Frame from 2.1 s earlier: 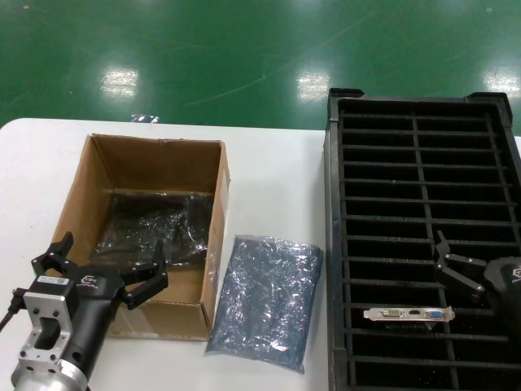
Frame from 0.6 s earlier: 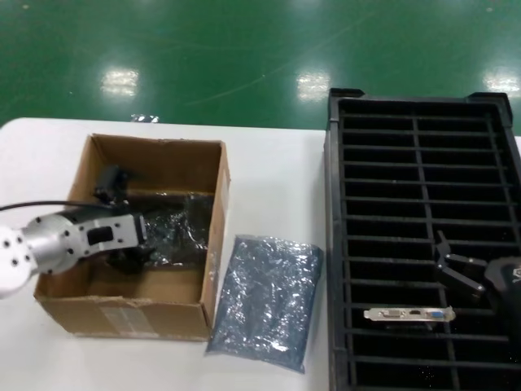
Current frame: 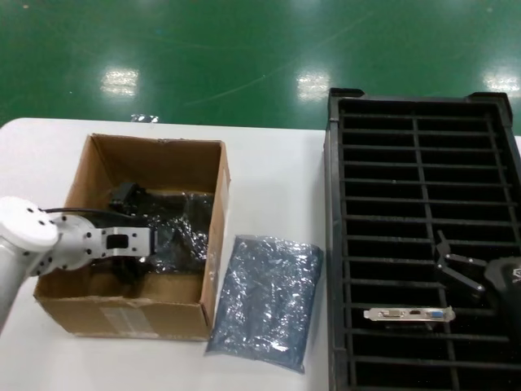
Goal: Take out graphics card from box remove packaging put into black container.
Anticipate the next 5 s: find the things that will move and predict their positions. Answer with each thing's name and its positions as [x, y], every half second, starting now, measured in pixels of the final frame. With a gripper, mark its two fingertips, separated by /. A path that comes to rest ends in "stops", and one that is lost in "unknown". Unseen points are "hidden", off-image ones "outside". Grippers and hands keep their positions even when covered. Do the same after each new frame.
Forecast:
graphics card: [153, 235] [151, 235] [151, 235] [153, 233] [157, 230] [164, 222] [167, 213] [168, 208] [166, 200] [159, 186] [147, 164]
translucent anti-static bag: [158, 233] [156, 233] [156, 233] [158, 232] [161, 229] [167, 222] [170, 213] [171, 209] [170, 201] [165, 187] [156, 163]
robot's left gripper: [148, 195]/[148, 262] [149, 162]/[147, 227] [163, 204]/[155, 272] [157, 214]/[144, 281] [159, 192]/[150, 256] [157, 184]/[149, 240] [160, 184]/[154, 224] [161, 196]/[159, 211] [156, 197]/[156, 203] [144, 165]/[144, 169] [126, 135]/[127, 139]

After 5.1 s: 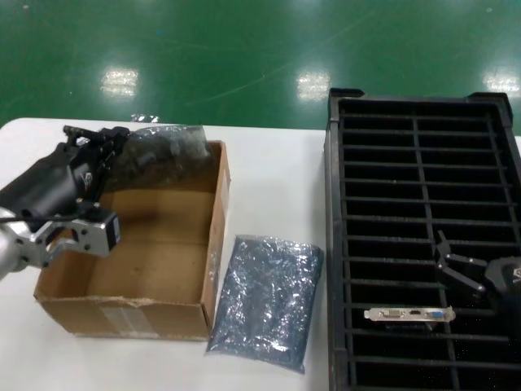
graphics card: [144, 160] [178, 186] [206, 222] [212, 233] stops
translucent anti-static bag: [155, 158] [191, 185] [220, 221] [225, 232] [224, 233] [224, 230] [225, 230] [224, 230] [223, 232] stops
robot's left gripper: [125, 132]/[125, 136] [145, 148]/[146, 153] [191, 207]/[191, 212] stops
robot's right gripper: [434, 237]/outside [434, 237]/outside [434, 237]/outside [428, 234]/[516, 222] [361, 214]/[445, 188] [349, 224]/[416, 195] [327, 239]/[366, 215] [315, 252]/[328, 242] [283, 279]/[287, 275] [287, 254]/[290, 251] [280, 247]/[284, 244]

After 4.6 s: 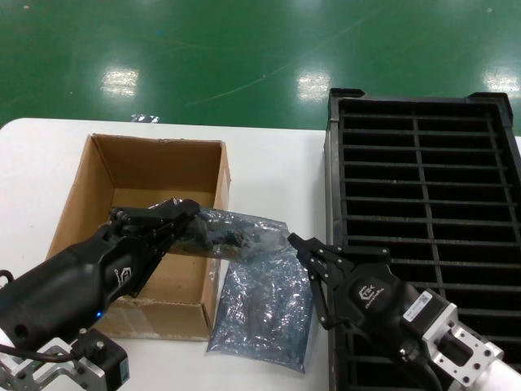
graphics card: [212, 233] [212, 234] [212, 235] [212, 236] [213, 237] [215, 236] [216, 235] [212, 232] [226, 237] [261, 244] [338, 244]
robot's right gripper: [287, 250]/[290, 246] [277, 250]/[280, 247] [252, 270]/[254, 266] [250, 265]/[252, 261] [250, 268]/[252, 264] [254, 250]/[257, 245] [241, 256]/[255, 235] [225, 251]/[239, 230] [236, 252]/[244, 241] [276, 253]/[282, 242] [376, 266]/[384, 254]

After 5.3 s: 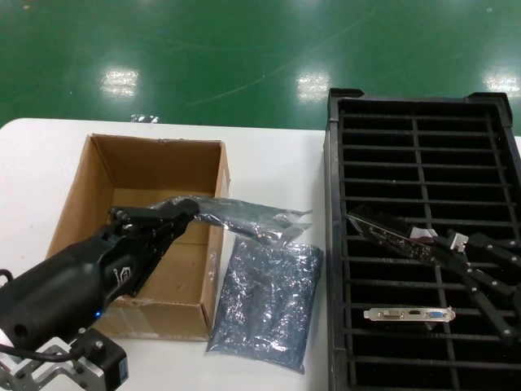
graphics card: [403, 239] [396, 250] [378, 277] [397, 272] [411, 273] [410, 270] [409, 269] [410, 273] [413, 281] [413, 284] [409, 285]
robot's right gripper: [435, 257]/[444, 246] [436, 257]/[445, 245] [392, 289]/[397, 275] [424, 288]/[425, 274] [434, 273]/[434, 260] [424, 266]/[424, 253] [433, 269]/[433, 256] [431, 272]/[431, 259] [435, 280]/[435, 267] [437, 283]/[436, 270] [429, 291]/[427, 278]

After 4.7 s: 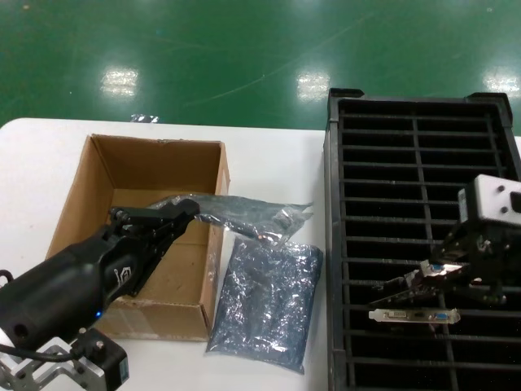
graphics card: [413, 285] [406, 285] [405, 290] [405, 299] [384, 296] stops
translucent anti-static bag: [230, 218] [230, 218] [230, 218] [230, 218] [230, 218] [232, 222] [241, 247] [250, 272] [264, 280] [272, 283] [265, 307]
blue-grey anti-static bag: [266, 301] [266, 301] [266, 301] [266, 301] [266, 301] [266, 301] [266, 301] [266, 301] [267, 295] [269, 284] [269, 284]
robot's left gripper: [193, 209]/[193, 214] [193, 209]/[193, 214] [193, 209]/[193, 214] [193, 209]/[193, 214] [193, 209]/[193, 214] [194, 209]/[193, 214] [233, 230]/[234, 235] [267, 271]/[272, 275] [217, 286]/[222, 289] [235, 256]/[244, 261] [206, 202]/[231, 223]
robot's right gripper: [433, 288]/[432, 275] [421, 287]/[419, 274] [401, 291]/[397, 276] [397, 302]/[389, 268] [399, 310]/[386, 247] [403, 316]/[387, 228] [405, 319]/[388, 224] [405, 319]/[388, 224] [405, 319]/[388, 224] [405, 319]/[388, 224] [400, 310]/[386, 215]

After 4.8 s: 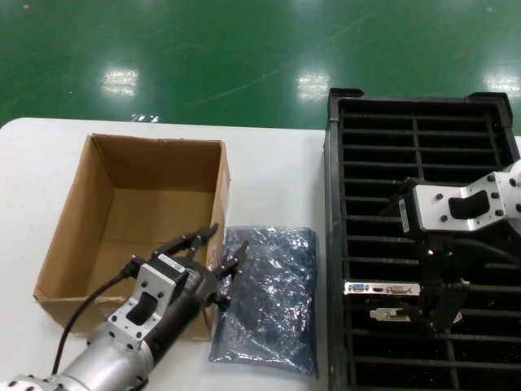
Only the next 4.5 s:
translucent anti-static bag: [265, 305] [265, 310] [265, 315] stops
robot's left gripper: [223, 234]/[240, 245] [162, 139]/[197, 185] [66, 90]/[98, 163] [63, 99]/[113, 177] [54, 118]/[126, 186] [50, 146]/[136, 200] [52, 183]/[144, 218] [62, 226]/[151, 241] [65, 238]/[153, 247] [65, 238]/[153, 247]
robot's right gripper: [405, 319]/[388, 224] [343, 257]/[353, 164] [308, 230]/[315, 132] [286, 224]/[304, 127] [273, 207]/[315, 119] [296, 192]/[361, 123] [351, 195]/[429, 153] [422, 229]/[509, 213] [444, 243]/outside [444, 243]/outside

